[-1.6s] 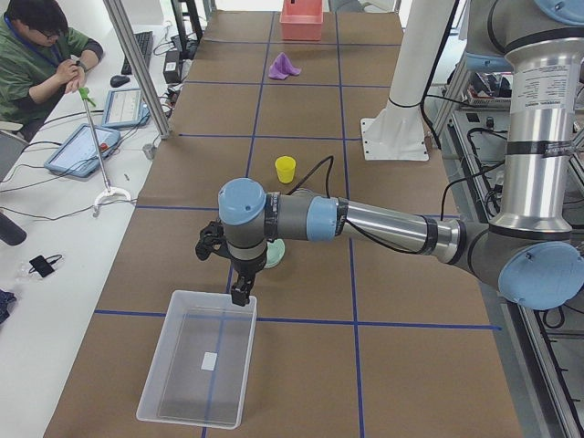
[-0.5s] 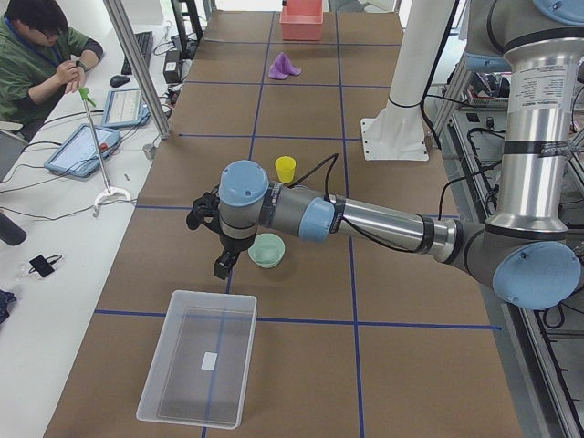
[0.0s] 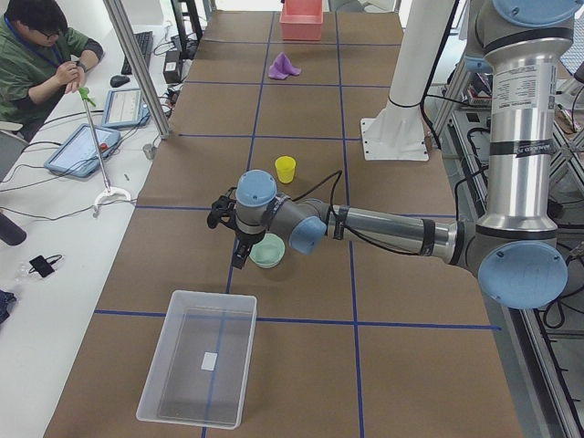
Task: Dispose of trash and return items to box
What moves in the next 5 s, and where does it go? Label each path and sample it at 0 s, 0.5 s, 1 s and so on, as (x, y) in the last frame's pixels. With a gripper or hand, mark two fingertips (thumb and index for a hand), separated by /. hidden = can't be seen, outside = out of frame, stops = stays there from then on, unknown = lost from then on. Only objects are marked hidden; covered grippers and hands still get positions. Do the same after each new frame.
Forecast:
light green bowl: (266, 250) (266, 250) (266, 250) (266, 250) (243, 268) (220, 287) (203, 305) (207, 320) (211, 335) (210, 340) (207, 342)
robot's left gripper: (240, 264)/(253, 238) (250, 274)/(260, 250) (253, 271)/(259, 258) (259, 259)/(259, 259) (247, 256)/(247, 255) (213, 276)/(213, 275) (186, 330)/(186, 330) (191, 353)/(192, 352) (200, 350)/(201, 347) (187, 336)/(202, 309) (197, 263)/(208, 235)

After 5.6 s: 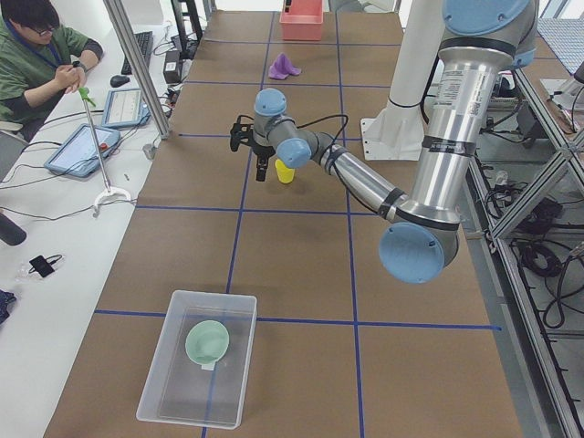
yellow cup: (286, 169) (286, 169) (285, 169) (280, 166) (276, 163) (256, 195) (226, 252) (196, 308) (190, 335) (197, 341) (199, 343)
hand on the left: (75, 66)/(79, 71) (81, 62)/(86, 67) (86, 60)/(92, 63) (89, 63)/(95, 67) (91, 67)/(97, 71) stops
hand on the right: (71, 80)/(69, 92) (73, 80)/(71, 92) (74, 78)/(71, 89) (58, 59)/(54, 62) (42, 40)/(37, 35) (37, 33)/(31, 25) (39, 33)/(33, 25) (41, 34)/(35, 25) (41, 47)/(37, 40) (56, 64)/(52, 64) (76, 70)/(71, 76)
robot's left gripper: (257, 183)/(261, 161) (278, 172)/(280, 153) (283, 178)/(285, 162) (285, 176)/(286, 169) (278, 166)/(278, 166) (248, 194)/(248, 193) (204, 251)/(204, 250) (172, 325)/(172, 324) (182, 343)/(182, 343) (191, 350)/(196, 343) (186, 333)/(200, 312)
robot's right gripper: (287, 11)/(285, 1) (285, 19)/(285, 10) (285, 21)/(285, 12) (285, 21)/(285, 12) (285, 21)/(285, 12) (285, 23)/(284, 14) (280, 37)/(281, 28) (281, 50)/(282, 40) stops

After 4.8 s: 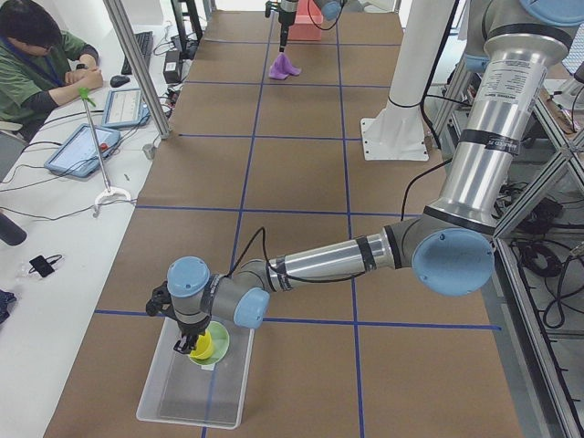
purple cloth: (284, 67) (284, 67) (284, 67) (284, 67) (284, 67) (284, 67) (284, 67) (282, 63) (279, 53) (275, 44) (286, 30)
robot's left gripper: (193, 344)/(200, 334) (187, 298)/(203, 269) (233, 293)/(244, 262) (244, 292)/(254, 261) (242, 291)/(253, 261) (241, 291)/(253, 261) (241, 291)/(253, 261) (241, 291)/(253, 261) (242, 293)/(253, 263) (250, 311)/(259, 280) (269, 316)/(275, 284)
robot's right gripper: (281, 51)/(282, 41) (282, 51)/(281, 40) (285, 45)/(282, 35) (283, 49)/(280, 39) (278, 55)/(276, 48) (277, 54)/(276, 50) (280, 55)/(279, 49) (282, 57)/(281, 53) (280, 51)/(280, 51) (276, 28)/(276, 28) outside

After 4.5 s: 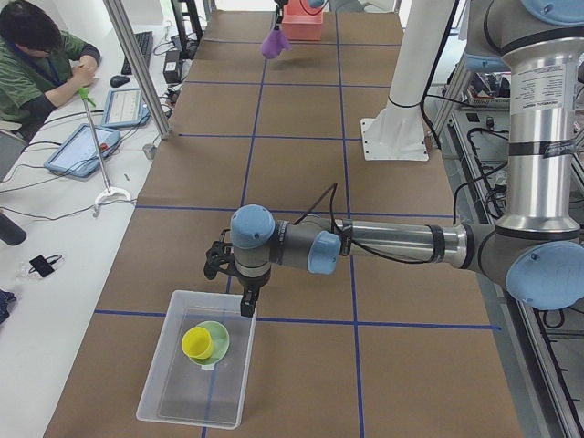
purple cloth: (275, 43) (287, 29) (299, 14) (304, 10) (304, 14) (303, 18) stops
robot's left gripper: (252, 313)/(260, 281) (269, 316)/(276, 284) (270, 315)/(277, 283) (269, 313)/(276, 281) (268, 314)/(275, 282) (269, 315)/(276, 283) stops
robot's right gripper: (276, 25)/(276, 25) outside outside outside (303, 3)/(302, 2) (293, 3)/outside outside outside stops

